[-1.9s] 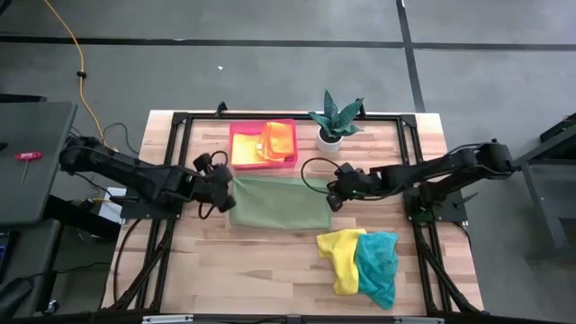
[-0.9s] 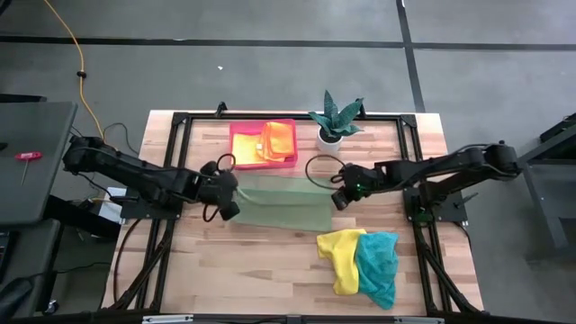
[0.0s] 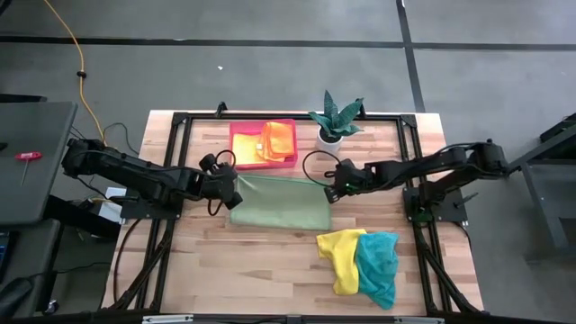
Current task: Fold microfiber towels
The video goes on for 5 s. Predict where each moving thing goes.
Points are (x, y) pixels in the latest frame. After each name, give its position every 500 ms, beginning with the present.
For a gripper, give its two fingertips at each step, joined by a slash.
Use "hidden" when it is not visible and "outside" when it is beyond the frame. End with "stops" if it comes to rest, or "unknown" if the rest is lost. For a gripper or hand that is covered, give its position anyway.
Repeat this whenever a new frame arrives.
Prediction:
light green microfiber towel: (280, 202) (281, 202) (282, 202) (283, 202) (284, 202) (284, 202) (283, 202) (272, 203) stops
robot's left gripper: (235, 175)/(235, 175) (234, 174)/(235, 175) (233, 167)/(237, 173) (235, 170)/(242, 177) (226, 186)/(235, 188) (234, 192)/(242, 194) (237, 194)/(242, 196) (228, 200)/(228, 200) (224, 197)/(224, 197) (215, 191)/(221, 194) (225, 198)/(229, 206)
robot's right gripper: (334, 188)/(334, 188) (335, 186)/(335, 186) (328, 181)/(334, 179) (329, 182)/(335, 175) (341, 187)/(348, 182) (339, 186)/(346, 181) (339, 186)/(346, 181) (338, 186)/(345, 181) (334, 183)/(341, 179) (333, 183)/(340, 179) (327, 185)/(333, 181)

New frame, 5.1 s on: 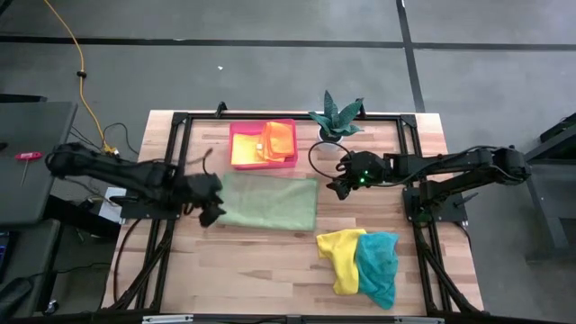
light green microfiber towel: (267, 202) (267, 202) (267, 202) (267, 202) (267, 202) (266, 202) (266, 202) (266, 203) (267, 210) stops
robot's left gripper: (223, 204)/(226, 213) (219, 212)/(219, 224) (220, 219)/(219, 230) (219, 224)/(219, 225) (219, 225)/(219, 225) (219, 225)/(219, 225) (220, 226)/(220, 226) (220, 226)/(220, 226) (214, 238)/(214, 238) (217, 233)/(217, 233) (220, 209)/(220, 209)
robot's right gripper: (327, 186)/(332, 181) (327, 186)/(332, 181) (327, 186)/(332, 181) (326, 187)/(331, 182) (318, 215)/(317, 204) (313, 234)/(311, 223) (314, 233)/(312, 223) (313, 229)/(313, 228) (315, 232)/(315, 232) (319, 231)/(319, 231) (318, 211)/(318, 211)

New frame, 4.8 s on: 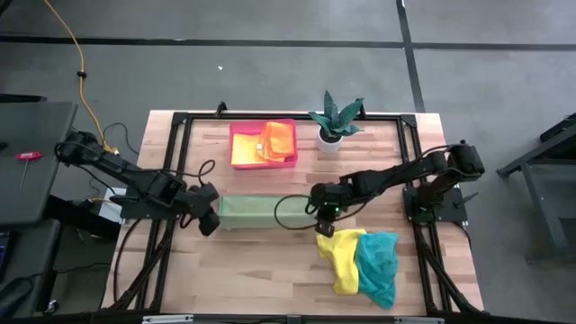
light green microfiber towel: (267, 212) (269, 210) (269, 209) (270, 209) (270, 210) (270, 210) (270, 210) (269, 209) (270, 209) (286, 207) (320, 202)
robot's left gripper: (217, 218)/(217, 218) (222, 203)/(222, 203) (221, 200)/(222, 201) (219, 198)/(222, 201) (221, 193)/(226, 200) (251, 184)/(253, 188) (252, 163)/(252, 163) (252, 164)/(252, 164) (252, 165)/(252, 165) (253, 168)/(253, 169) (253, 168)/(253, 170)
robot's right gripper: (317, 219)/(317, 219) (319, 206)/(319, 206) (318, 203)/(318, 203) (316, 201)/(319, 196) (323, 196)/(327, 186) (326, 201)/(332, 199) (319, 207)/(326, 209) (309, 208)/(316, 210) (311, 207)/(315, 208) (328, 204)/(328, 204) (365, 196)/(365, 196)

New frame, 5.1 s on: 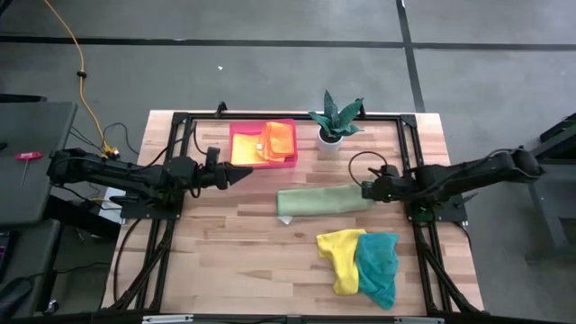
light green microfiber towel: (327, 201) (320, 198) (313, 196) (307, 196) (303, 196) stops
robot's left gripper: (253, 169)/(254, 170) (253, 169)/(254, 170) (253, 169)/(254, 171) (251, 182)/(254, 185) (259, 201)/(259, 201) (274, 206)/(274, 206) (275, 206)/(275, 206) (276, 206)/(276, 206) (276, 207)/(276, 207) (277, 205)/(277, 205) (267, 185)/(267, 185)
robot's right gripper: (369, 195)/(369, 195) (363, 186)/(363, 186) (332, 190)/(332, 190) (315, 197)/(315, 197) (314, 198)/(314, 198) (313, 198)/(313, 198) (300, 197)/(300, 197) (288, 196)/(288, 196) (287, 196)/(289, 197) (283, 184)/(289, 185) (307, 176)/(314, 174)

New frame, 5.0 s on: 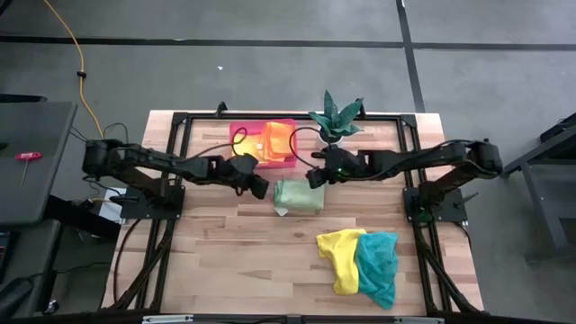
light green microfiber towel: (299, 195) (299, 195) (299, 195) (292, 202) (284, 208) (279, 211) (279, 211) (278, 211) (276, 211) (275, 196) (270, 165)
robot's left gripper: (267, 185)/(267, 185) (282, 188)/(285, 192) (294, 189)/(296, 194) (281, 199)/(281, 199) (269, 215)/(269, 215) (266, 204)/(267, 205) (279, 194)/(281, 205) (279, 196)/(281, 209) (277, 205)/(277, 207) (277, 194)/(277, 194) (266, 143)/(266, 143)
robot's right gripper: (307, 176)/(314, 174) (320, 186)/(328, 183) (330, 173)/(338, 170) stops

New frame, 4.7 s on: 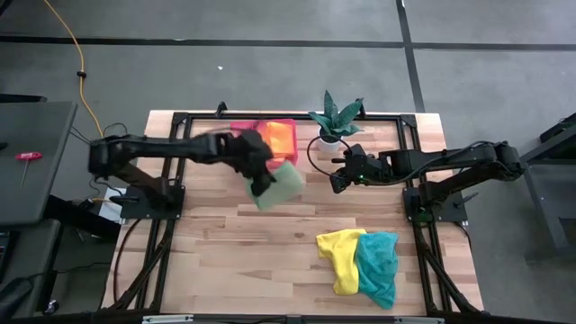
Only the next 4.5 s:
light green microfiber towel: (275, 186) (266, 151) (256, 134) (250, 141) (248, 143) stops
robot's left gripper: (275, 181)/(275, 181) (259, 125)/(259, 125) (251, 132)/(251, 132) (246, 139)/(246, 139) (242, 142)/(242, 142) (239, 140)/(243, 139) (234, 134)/(242, 133) (229, 121)/(238, 119) (245, 132)/(245, 132) (245, 128)/(245, 128)

